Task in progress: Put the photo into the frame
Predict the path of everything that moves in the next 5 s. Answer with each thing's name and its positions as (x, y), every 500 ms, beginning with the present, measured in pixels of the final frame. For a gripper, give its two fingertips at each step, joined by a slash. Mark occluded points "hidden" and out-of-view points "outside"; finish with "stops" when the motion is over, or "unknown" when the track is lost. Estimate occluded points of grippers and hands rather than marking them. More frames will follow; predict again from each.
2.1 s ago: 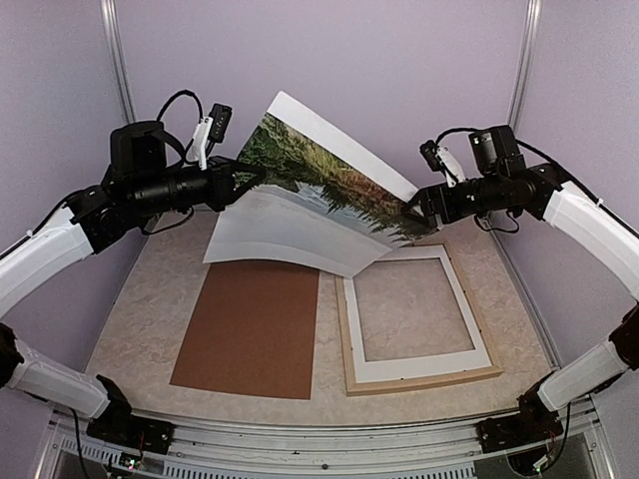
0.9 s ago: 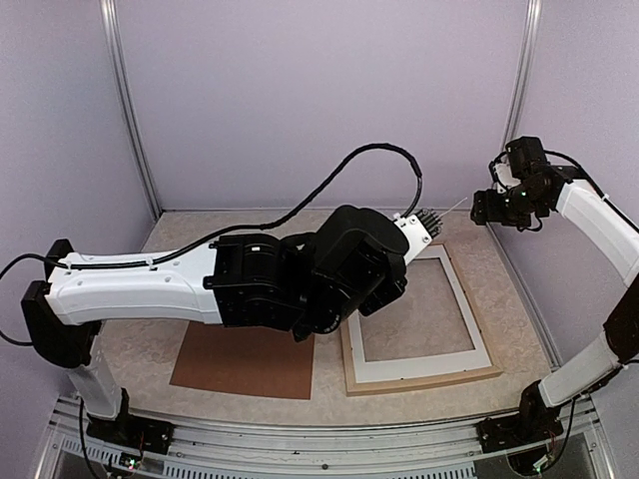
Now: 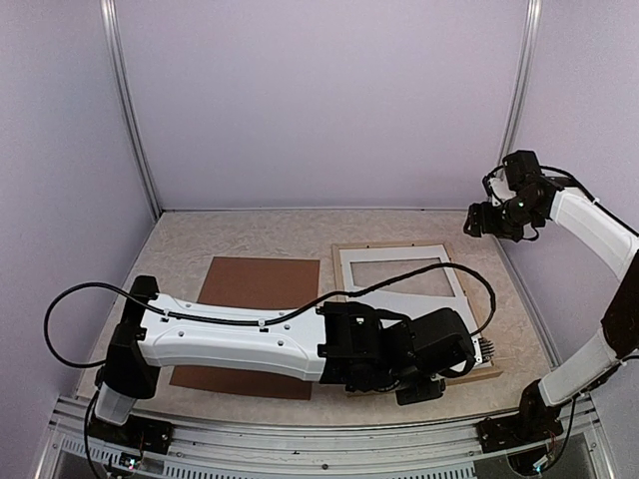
landscape photo: (414, 338) (414, 341) (409, 341) (398, 339) (392, 324) (386, 322) (384, 323) (384, 315) (368, 242) (343, 181) (351, 247)
robot's left gripper: (433, 367)/(433, 370) (437, 384)/(437, 385) (415, 397)/(417, 407) (395, 396)/(395, 396) (385, 359)/(385, 359) (376, 346)/(376, 346) (372, 352)/(372, 352) (369, 336)/(369, 336) (338, 235)/(338, 235) (269, 156)/(269, 156) (354, 279)/(354, 279)
robot's right gripper: (466, 229)/(494, 232) (462, 233)/(491, 236) (457, 278)/(481, 281) (458, 296)/(476, 299) (454, 286)/(476, 293) (456, 278)/(480, 287) (455, 284)/(478, 297) (461, 287)/(484, 301) (472, 253)/(494, 268) (471, 234)/(493, 249) (470, 230)/(492, 245)

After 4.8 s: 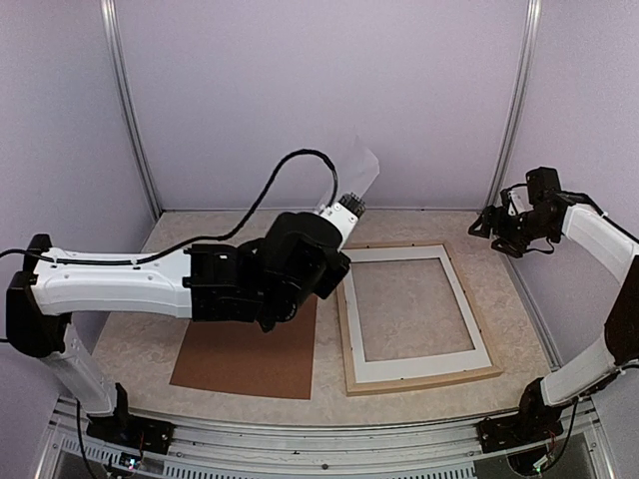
landscape photo: (334, 218) (384, 307) (385, 309) (385, 310) (386, 312) (390, 315) (404, 313) (413, 308) stops
robot's left gripper: (329, 240)/(329, 240) (382, 333)/(382, 333) (386, 344)/(386, 344) (386, 347)/(386, 347) (387, 349)/(387, 349) (389, 355)/(391, 360) (388, 345)/(401, 371) (381, 334)/(404, 380) (329, 243)/(368, 273) (310, 240)/(350, 263) (311, 243)/(350, 265)
robot's right gripper: (471, 230)/(493, 245) (459, 231)/(479, 246) (443, 269)/(463, 285) (445, 288)/(464, 305) (443, 292)/(454, 305) (445, 295)/(447, 297) (449, 281)/(449, 281) (454, 251)/(454, 251) (450, 261)/(450, 261) (448, 257)/(448, 257) (444, 266)/(444, 266)

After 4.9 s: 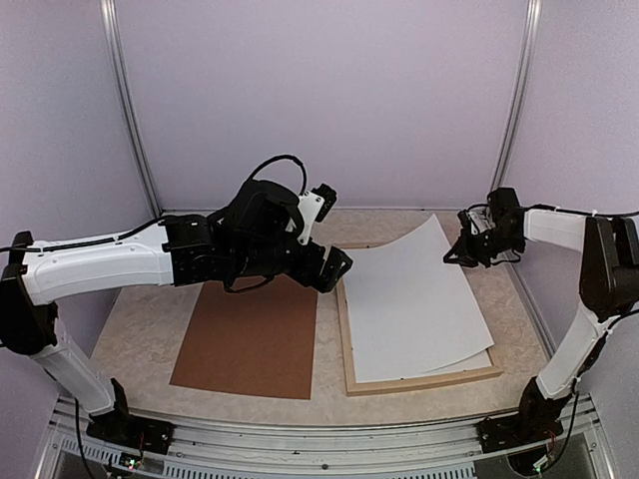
robot's left gripper: (310, 242)/(350, 264) (312, 246)/(351, 268) (312, 248)/(351, 270) (311, 249)/(350, 272) (311, 253)/(350, 276) (308, 255)/(347, 278) (305, 257)/(344, 281) (302, 262)/(342, 283) (301, 265)/(340, 285) (300, 272)/(338, 290) (266, 267)/(304, 278)
robot's right gripper: (445, 259)/(445, 259) (444, 267)/(444, 267) (445, 264)/(445, 264) (445, 265)/(445, 265) (443, 267)/(449, 270) (450, 269)/(466, 274) (448, 262)/(464, 265) (431, 257)/(445, 260) (430, 260)/(445, 262) (445, 253)/(466, 256) (451, 296)/(471, 300)

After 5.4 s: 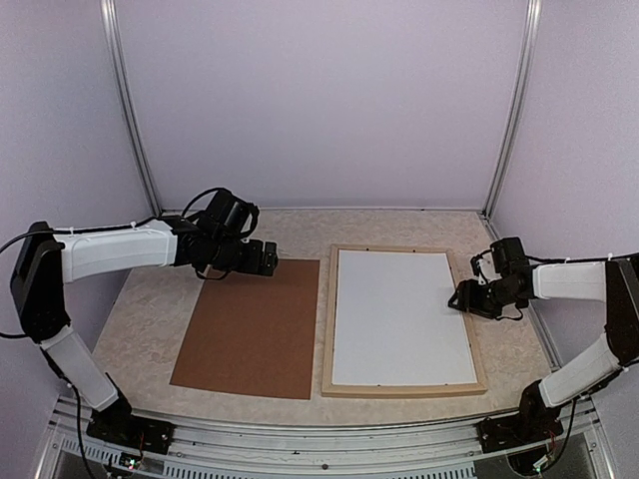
landscape photo: (399, 318) (399, 318) (399, 318) (399, 318) (413, 314) stops
brown backing board: (254, 326) (254, 326) (254, 326) (254, 326) (254, 326) (254, 326) (254, 326) (256, 326) (260, 321) (264, 306) (265, 294)
wooden picture frame: (399, 320) (399, 320) (399, 320) (399, 320) (413, 316) stops
robot's left gripper: (240, 259)/(277, 263) (205, 288)/(239, 284) (193, 302)/(226, 293) (187, 297)/(220, 287) (186, 302)/(219, 292) (186, 313)/(217, 304) (192, 311)/(218, 301) (194, 313)/(216, 303) (197, 306)/(217, 295) (201, 272)/(217, 260) (214, 243)/(227, 233)
robot's right gripper: (449, 303)/(468, 308) (424, 271)/(447, 272) (298, 307)/(322, 300) (295, 327)/(318, 320) (310, 325)/(334, 317) (303, 323)/(327, 318) (295, 318)/(318, 318) (294, 318)/(318, 318) (302, 314)/(325, 314) (304, 312)/(327, 313) (300, 308)/(320, 311)

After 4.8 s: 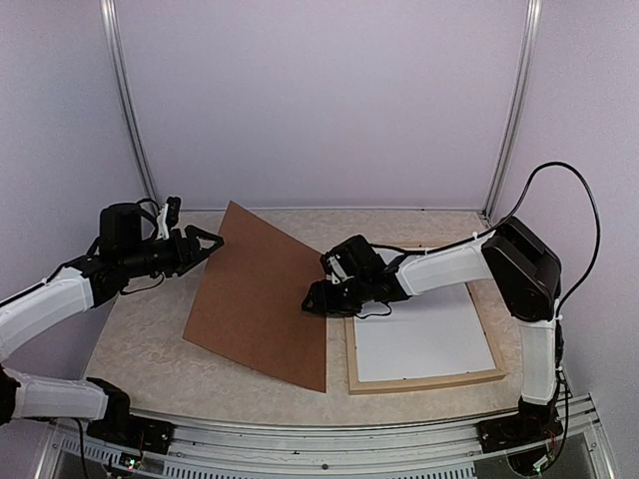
brown backing board: (266, 298) (264, 285) (274, 285) (279, 285) (283, 285) (293, 285) (310, 288) (320, 296) (323, 299) (354, 287) (413, 263)
robot's left gripper: (210, 253)/(223, 242) (233, 222)/(244, 214) (262, 244)/(277, 238) (269, 240)/(287, 234) (269, 239)/(289, 233) (288, 237)/(311, 231) (296, 233)/(320, 226) (279, 223)/(306, 216) (259, 234)/(288, 228) (239, 243)/(273, 236) (252, 264)/(288, 260)
robot's right gripper: (302, 309)/(322, 312) (290, 310)/(307, 313) (288, 324)/(304, 326) (301, 300)/(320, 302) (317, 251)/(336, 258) (303, 243)/(323, 249) (309, 249)/(329, 255) (331, 264)/(350, 267) (360, 278)/(365, 279) (387, 266)/(388, 267) (456, 238)/(456, 239)

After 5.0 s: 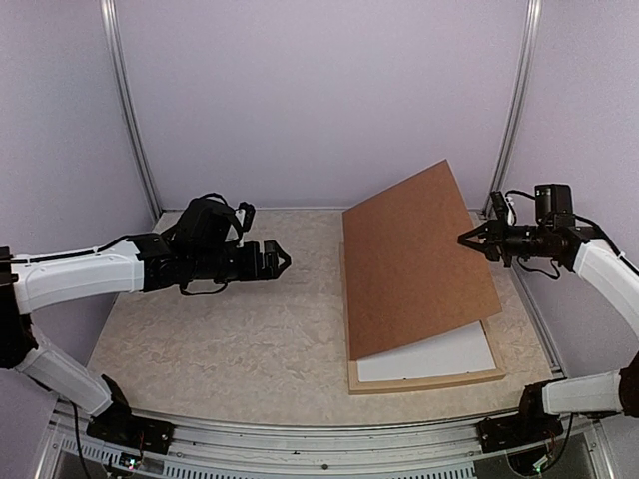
brown backing board: (411, 261) (426, 278) (421, 283) (419, 287) (419, 289) (418, 290) (418, 291) (418, 293) (418, 295) (419, 298) (418, 300)
robot's left gripper: (253, 265)/(289, 261) (259, 270)/(295, 268) (261, 269)/(297, 267) stops
robot's right gripper: (459, 239)/(459, 240) (474, 254)/(475, 254) (467, 260)/(467, 260) (468, 262)/(468, 263) (467, 267)/(467, 267) (466, 268)/(466, 268) (467, 269)/(467, 269) (467, 276)/(467, 276) (468, 277)/(468, 277) (469, 281)/(473, 288) (467, 281)/(475, 288)

